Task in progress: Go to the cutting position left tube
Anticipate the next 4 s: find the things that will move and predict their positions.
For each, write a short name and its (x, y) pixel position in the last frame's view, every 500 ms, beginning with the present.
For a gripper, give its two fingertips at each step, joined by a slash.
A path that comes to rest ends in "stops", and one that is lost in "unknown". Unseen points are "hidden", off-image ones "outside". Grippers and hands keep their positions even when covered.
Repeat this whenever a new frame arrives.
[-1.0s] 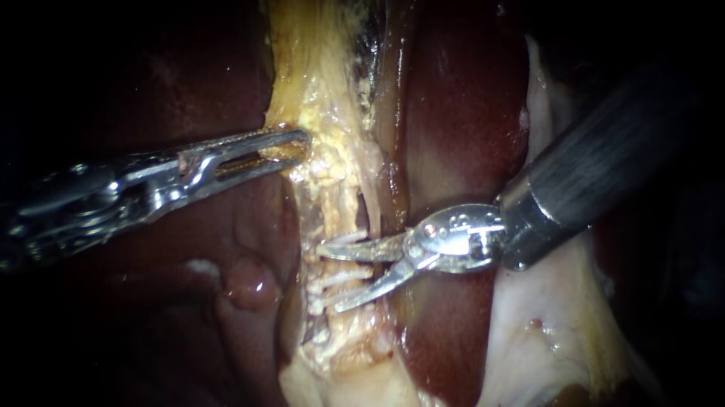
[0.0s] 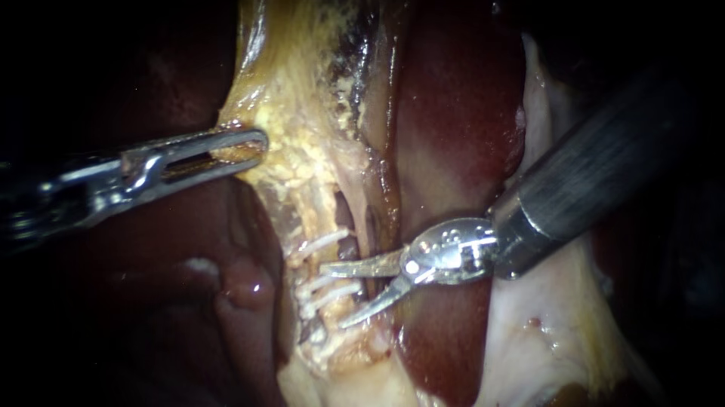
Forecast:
yellowish gallbladder with clipped duct: (315, 127) (305, 127) (302, 127) (301, 127) (298, 123) (297, 121) (293, 115) stops
left gripper: (264, 135)/(265, 155) (249, 134)/(249, 157) (243, 134)/(243, 158) (244, 135)/(244, 158) (237, 128)/(237, 151) (234, 123)/(234, 146) (229, 113)/(229, 137) stops
right gripper: (321, 269)/(340, 328) (323, 253)/(340, 307) (322, 247)/(327, 299) (323, 256)/(309, 305) (322, 261)/(313, 311) (297, 267)/(281, 317) (279, 263)/(271, 311) (220, 258)/(233, 297) (219, 259)/(230, 296)

